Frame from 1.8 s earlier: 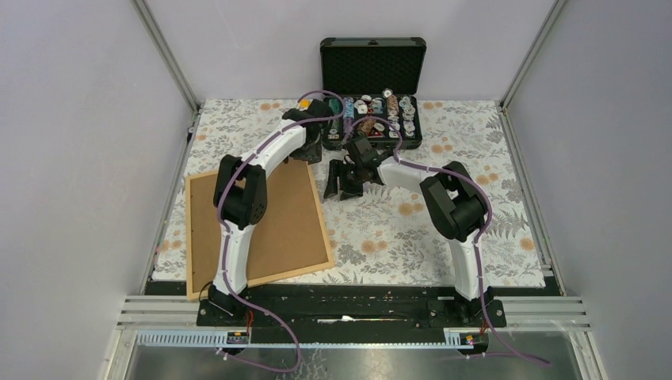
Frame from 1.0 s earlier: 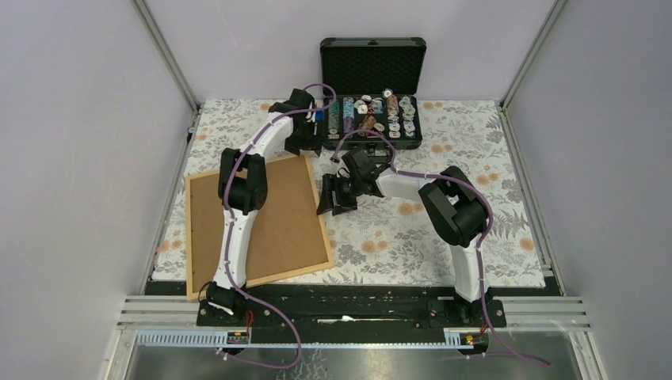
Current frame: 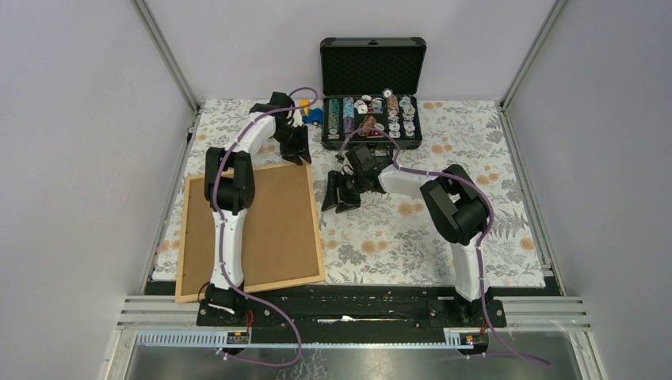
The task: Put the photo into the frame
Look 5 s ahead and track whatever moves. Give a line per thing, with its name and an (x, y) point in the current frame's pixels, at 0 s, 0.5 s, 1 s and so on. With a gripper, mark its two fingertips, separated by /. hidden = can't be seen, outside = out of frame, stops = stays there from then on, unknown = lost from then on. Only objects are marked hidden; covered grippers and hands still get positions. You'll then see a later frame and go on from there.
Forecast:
wooden picture frame: (250, 229) (250, 229) (250, 229) (250, 229) (250, 229) (253, 227) (262, 225) (270, 226) (272, 225) (269, 223) (265, 219)
brown backing board: (250, 228) (250, 228) (250, 228) (250, 228) (250, 228) (253, 227) (262, 225) (270, 226) (272, 225) (268, 221) (262, 214)
robot's left gripper: (303, 163)/(312, 162) (258, 164)/(281, 153) (180, 200)/(203, 181) (183, 213)/(204, 194) (182, 209)/(204, 190) (184, 214)/(203, 194) (208, 202)/(223, 181) (214, 199)/(228, 179) (214, 199)/(228, 179) (210, 198)/(224, 178) (208, 197)/(224, 177)
robot's right gripper: (322, 209)/(335, 211) (311, 184)/(320, 187) (304, 193)/(317, 196) (304, 198)/(317, 200) (321, 232)/(335, 234) (310, 218)/(325, 220) (327, 195)/(342, 199) (327, 177)/(339, 181) (326, 177)/(337, 182) (324, 167)/(330, 175) (315, 142)/(316, 150)

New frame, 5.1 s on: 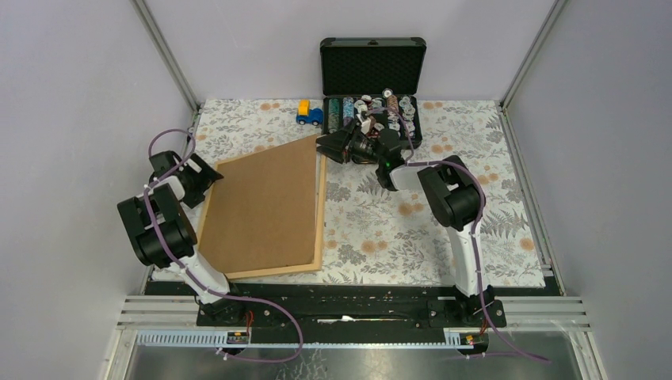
wooden picture frame: (264, 217) (275, 218) (279, 225) (283, 232) stops
brown backing board: (260, 211) (271, 213) (277, 222) (282, 230) stops
robot's left gripper: (208, 197)/(224, 177) (216, 196)/(230, 177) (218, 212)/(234, 191) (205, 213)/(224, 190) (296, 142)/(314, 142) (314, 166)/(327, 164) (318, 169)/(329, 168) (321, 167)/(334, 164) (322, 170)/(329, 170) (322, 173)/(328, 172) (328, 171)/(336, 168)
robot's right gripper: (315, 141)/(315, 149) (318, 149)/(317, 156) (321, 182)/(323, 186) (320, 183)/(323, 187) (320, 187)/(323, 190) (320, 188)/(323, 190) (321, 189)/(324, 192) (321, 189)/(324, 191) (321, 189)/(326, 193) (334, 181)/(344, 188) (337, 183)/(340, 185)

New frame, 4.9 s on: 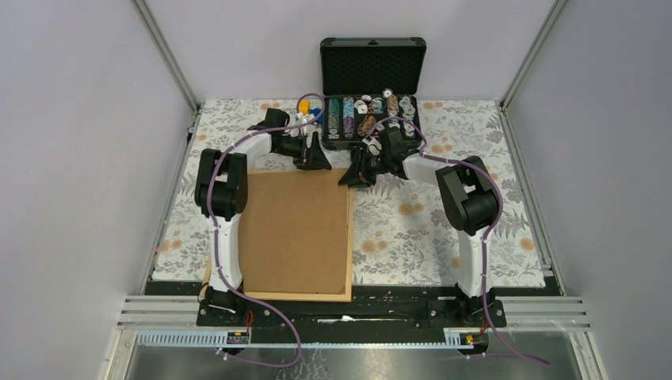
wooden picture frame: (284, 234) (281, 235) (279, 236) (277, 237) (277, 237) (277, 236) (276, 235) (273, 231) (266, 227) (264, 223) (264, 222)
brown backing board: (284, 233) (281, 234) (279, 235) (277, 237) (277, 237) (277, 236) (276, 235) (273, 231) (266, 227) (264, 223) (264, 222)
robot's left gripper: (324, 170)/(333, 168) (332, 172)/(337, 172) (333, 173)/(335, 173) (331, 176)/(331, 176) (319, 178)/(330, 174) (337, 196)/(353, 200) (334, 199)/(348, 203) (337, 199)/(341, 201) (328, 196)/(328, 196) (326, 188)/(326, 188) (328, 188)/(328, 188)
robot's right gripper: (337, 183)/(341, 185) (337, 186)/(339, 187) (336, 184)/(338, 186) (335, 179)/(341, 184) (340, 180)/(342, 183) (340, 179)/(341, 180) (341, 179)/(342, 180) (340, 177)/(341, 178) (353, 167)/(363, 181) (343, 214)/(355, 226) (329, 213)/(341, 225)

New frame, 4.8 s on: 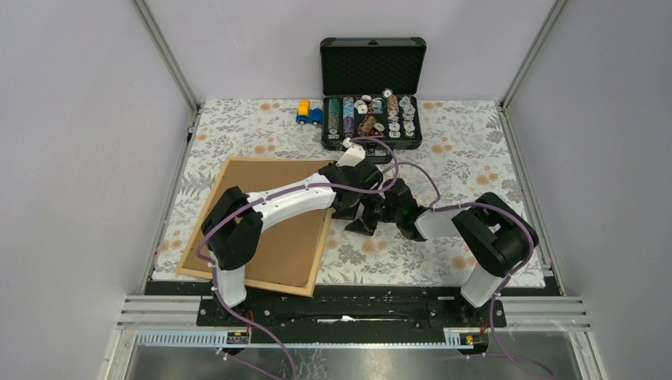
robot's right gripper: (332, 216)/(344, 228) (326, 216)/(338, 226) (327, 214)/(340, 224) (335, 222)/(347, 231) (325, 214)/(335, 222) (328, 218)/(338, 224) (324, 216)/(336, 223) (327, 216)/(341, 222) (326, 219)/(341, 225) (326, 217)/(330, 219) (328, 218)/(336, 220)

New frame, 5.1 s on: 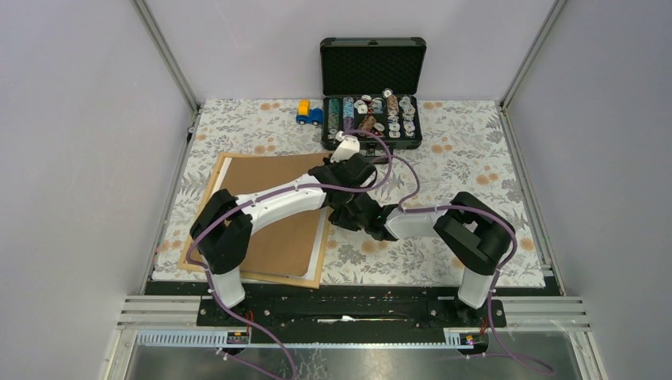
brown backing board: (264, 214) (264, 214) (262, 211) (259, 209) (256, 208) (254, 209) (252, 209) stops
robot's left gripper: (327, 178)/(328, 178) (328, 179)/(328, 179) (323, 172)/(323, 172) (314, 164)/(314, 164) (316, 167)/(316, 167) (311, 166)/(311, 166) stops
robot's right gripper: (329, 217)/(338, 220) (326, 206)/(340, 213) (315, 210)/(331, 217) (322, 219)/(342, 225) (321, 221)/(336, 226) (319, 219)/(334, 224) (316, 216)/(336, 224) (316, 215)/(336, 224) (315, 215)/(333, 223) (318, 214)/(325, 217) (318, 215)/(323, 216)

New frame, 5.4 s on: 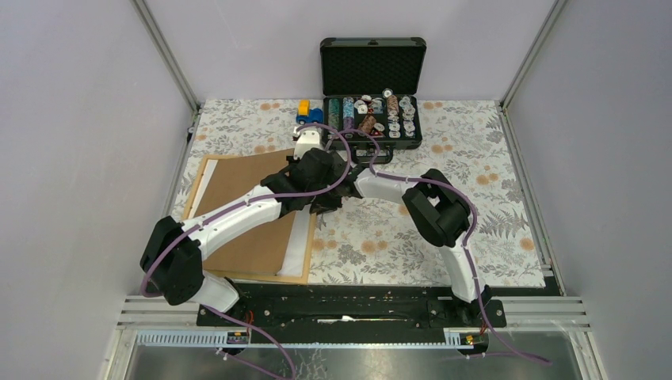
robot's right gripper: (311, 213)/(316, 213) (311, 211)/(317, 212) (309, 207)/(322, 213) (308, 212)/(317, 216) (310, 214)/(317, 216) (314, 215)/(314, 215) (314, 195)/(327, 201) (311, 185)/(321, 188) (316, 186)/(319, 187) (311, 182)/(326, 189) (316, 180)/(325, 195)

